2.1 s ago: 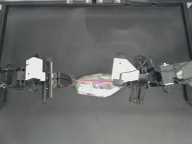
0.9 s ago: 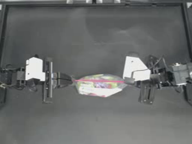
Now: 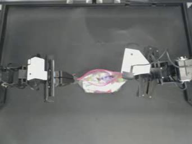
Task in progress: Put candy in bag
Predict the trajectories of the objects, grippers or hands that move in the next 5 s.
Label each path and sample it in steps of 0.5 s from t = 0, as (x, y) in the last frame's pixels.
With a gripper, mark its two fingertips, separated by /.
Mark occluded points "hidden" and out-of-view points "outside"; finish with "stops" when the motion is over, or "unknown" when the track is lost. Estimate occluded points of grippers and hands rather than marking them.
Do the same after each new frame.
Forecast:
zip bag with pink seal: (101, 81) (101, 84) (100, 85) (99, 86) (99, 88) (99, 89) (99, 89) (99, 90) stops
left gripper: (78, 79)/(78, 80) (78, 79)/(78, 80) (78, 79)/(78, 80) (78, 80)/(78, 81) (79, 81)/(79, 83) (80, 82)/(80, 84) (81, 85)/(81, 87) stops
right gripper: (124, 74)/(124, 76) (124, 78)/(124, 79) (124, 80)/(124, 82) (121, 83)/(121, 84) (119, 84)/(119, 86) (119, 85)/(119, 87) (118, 86)/(118, 88) (118, 87)/(118, 88) (118, 87)/(118, 88) (118, 80)/(116, 94) (123, 76)/(121, 92)

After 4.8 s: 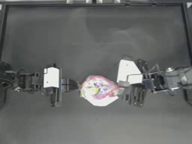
small wrapped candy: hidden hidden (138, 74) (138, 74) (138, 74) (138, 74) (138, 74) (138, 74) (138, 74) (138, 72) (136, 68)
right gripper: (120, 78)/(118, 94) (128, 74)/(126, 90) (134, 69)/(133, 84) (134, 64)/(133, 79) (134, 64)/(133, 79) (133, 65)/(132, 79) (133, 66)/(132, 80) (133, 67)/(133, 79) (135, 70)/(135, 76) (135, 71)/(135, 73) (133, 67)/(133, 69)

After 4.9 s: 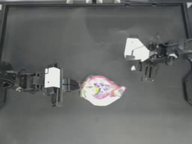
small wrapped candy: (137, 68) (131, 67) (114, 76) (97, 83) (95, 85) (95, 87) (96, 90) (98, 92) (98, 91) (97, 90) (96, 89)
right gripper: (135, 67)/(135, 70) (128, 65)/(128, 68) (112, 75)/(112, 77) (94, 82)/(94, 85) (93, 84)/(93, 86) (93, 84)/(93, 88) (95, 81)/(96, 91) (97, 78)/(99, 94) (106, 76)/(108, 92) (111, 75)/(113, 91) (115, 74)/(117, 90)

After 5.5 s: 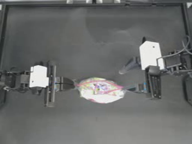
left gripper: (79, 84)/(79, 86) (78, 85)/(78, 86) (77, 85)/(77, 86) (76, 85)/(76, 87) (77, 80)/(77, 93) (75, 77)/(74, 96) (67, 74)/(66, 93) (56, 71)/(54, 91) (49, 69)/(47, 90) (45, 69)/(44, 90) (43, 70)/(41, 90)
right gripper: (119, 72)/(122, 89) (119, 72)/(123, 89) (119, 72)/(123, 89) (119, 72)/(123, 89) (119, 72)/(123, 89) (120, 71)/(123, 88) (125, 69)/(127, 85) (130, 67)/(131, 84) (133, 65)/(134, 83) (138, 64)/(139, 82) (143, 64)/(144, 82)

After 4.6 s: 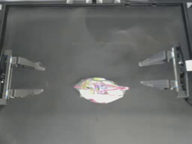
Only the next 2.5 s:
left gripper: (45, 69)/(43, 90) (42, 70)/(40, 90) (39, 70)/(37, 90) (36, 69)/(34, 90) (32, 68)/(30, 89) (29, 68)/(27, 89)
right gripper: (139, 64)/(140, 82) (143, 64)/(145, 82) (150, 64)/(152, 82) (153, 63)/(155, 81) (155, 63)/(156, 82) (159, 63)/(161, 81)

